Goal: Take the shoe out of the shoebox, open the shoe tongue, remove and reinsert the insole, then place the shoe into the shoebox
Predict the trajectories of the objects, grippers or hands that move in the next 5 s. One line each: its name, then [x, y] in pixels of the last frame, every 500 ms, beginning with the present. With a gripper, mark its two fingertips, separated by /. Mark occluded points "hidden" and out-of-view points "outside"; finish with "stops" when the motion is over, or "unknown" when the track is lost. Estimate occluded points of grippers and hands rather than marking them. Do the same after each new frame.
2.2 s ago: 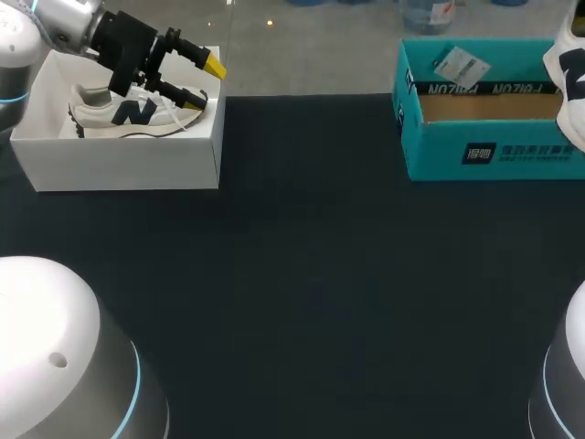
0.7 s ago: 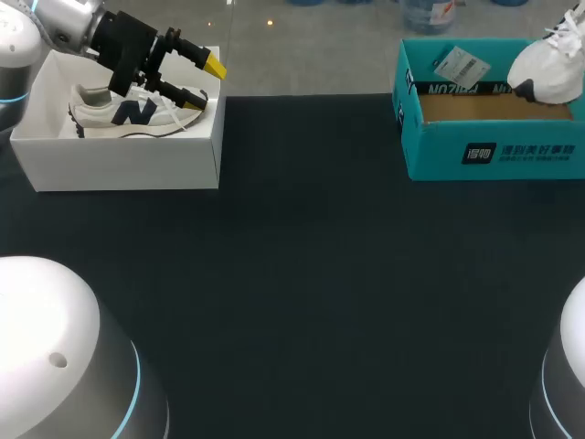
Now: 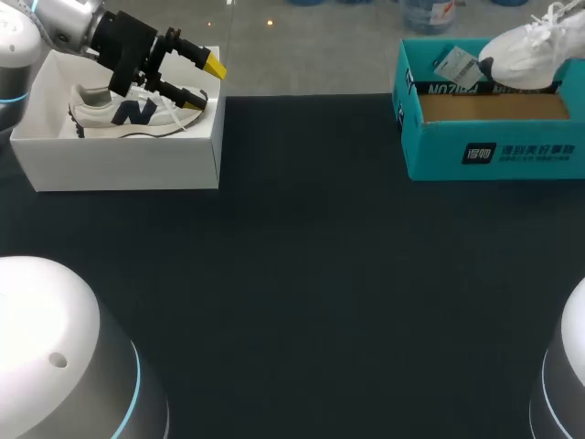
white sneaker with black logo: [549, 44] [538, 18] [533, 20] [526, 44] [520, 73] [516, 99] [512, 117] [510, 126] stops
robot's right gripper: outside outside outside outside outside outside outside [580, 127]/[583, 127] [571, 131]/[582, 130] [559, 110]/outside [561, 73]/outside

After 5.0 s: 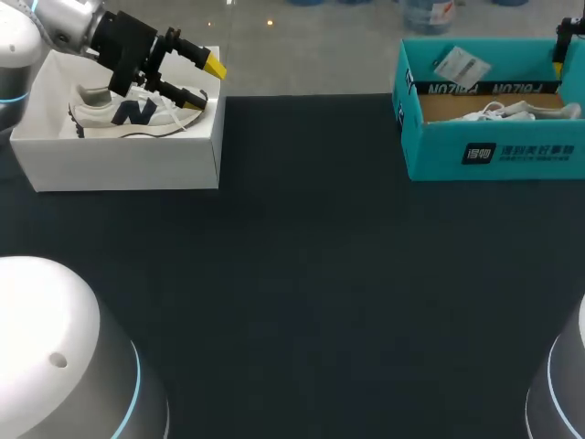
robot's left gripper: [224, 77]/[207, 106] [224, 77]/[207, 106] [224, 77]/[207, 106] [216, 74]/[193, 94] [193, 48]/[164, 63] [174, 53]/[135, 62] [149, 65]/[107, 67] [145, 65]/[103, 70] [129, 54]/[87, 58] [107, 60]/[66, 62] [96, 73]/[61, 74]
robot's right gripper: [561, 73]/outside [557, 57]/outside stops

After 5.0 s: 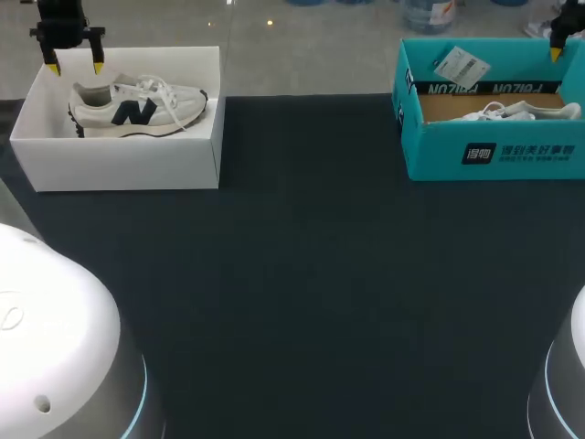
white sneaker with black logo: [136, 109] [136, 109] [136, 109] [136, 109] [136, 109] [136, 105] [133, 95] [127, 74] [120, 42] [113, 11] [109, 6]
robot's left gripper: [96, 73]/[61, 74] [84, 84]/[66, 85] [82, 93]/[64, 94] [91, 102]/[65, 103] [91, 112]/[67, 113] [87, 116]/[71, 117] [79, 113]/[73, 113] [73, 87]/[66, 87] [63, 56]/[56, 56] [47, 18]/[39, 18] [41, 4]/[33, 4]

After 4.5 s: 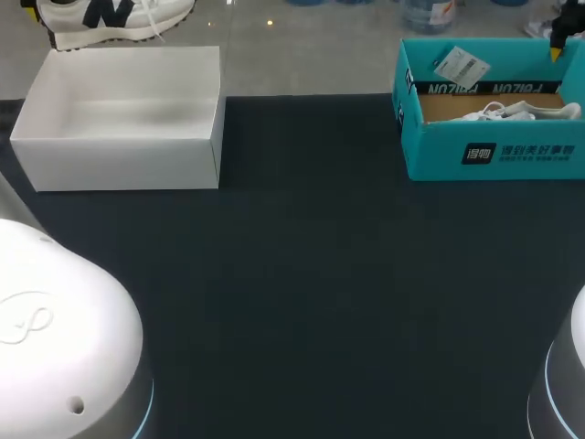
white sneaker with black logo: [113, 11] [109, 6] [109, 4] [121, 13] [144, 45] [166, 87] [180, 115] [194, 143] [223, 175] [261, 210] [299, 245]
robot's left gripper: [47, 18]/[39, 18] [41, 4]/[33, 4] [41, 9]/[33, 8] [45, 18]/[37, 18] [70, 54]/[61, 53] [95, 108]/[86, 107] [95, 120]/[86, 119] [101, 138]/[91, 137] [144, 175]/[134, 174] [186, 224]/[176, 222] [201, 242]/[192, 240]

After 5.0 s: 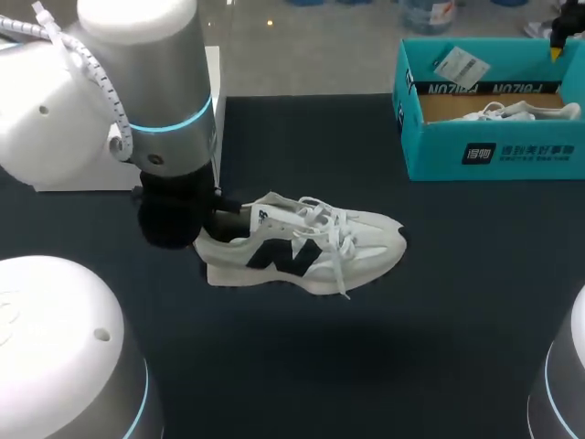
white sneaker with black logo: [299, 245] [302, 267] [306, 289] [309, 306] stops
robot's left gripper: [201, 242]/[192, 240] [206, 274]/[197, 273] [225, 295]/[217, 294] [243, 297]/[213, 295] [239, 257]/[191, 272] [208, 237]/[168, 269] [193, 235]/[160, 277] [183, 231]/[150, 273] [172, 220]/[145, 260] [148, 222]/[136, 262] [144, 240]/[135, 280]

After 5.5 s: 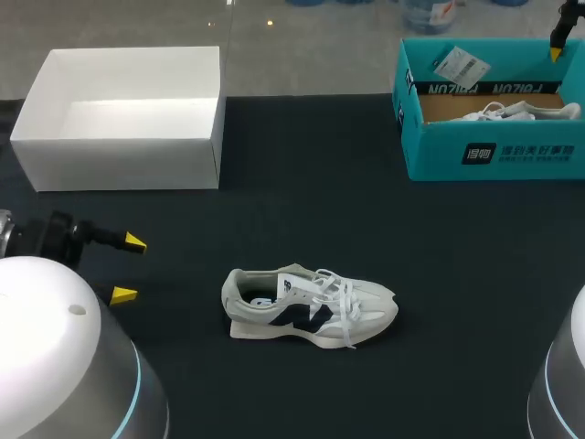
robot's left gripper: [144, 252]/[136, 293] [144, 259]/[135, 300] [143, 257]/[133, 297] [144, 255]/[134, 295] [174, 271]/[165, 313] [215, 284]/[207, 325] [232, 286]/[227, 325] [248, 288]/[242, 328] [257, 292]/[253, 331] [258, 292]/[254, 328] [262, 291]/[259, 327]

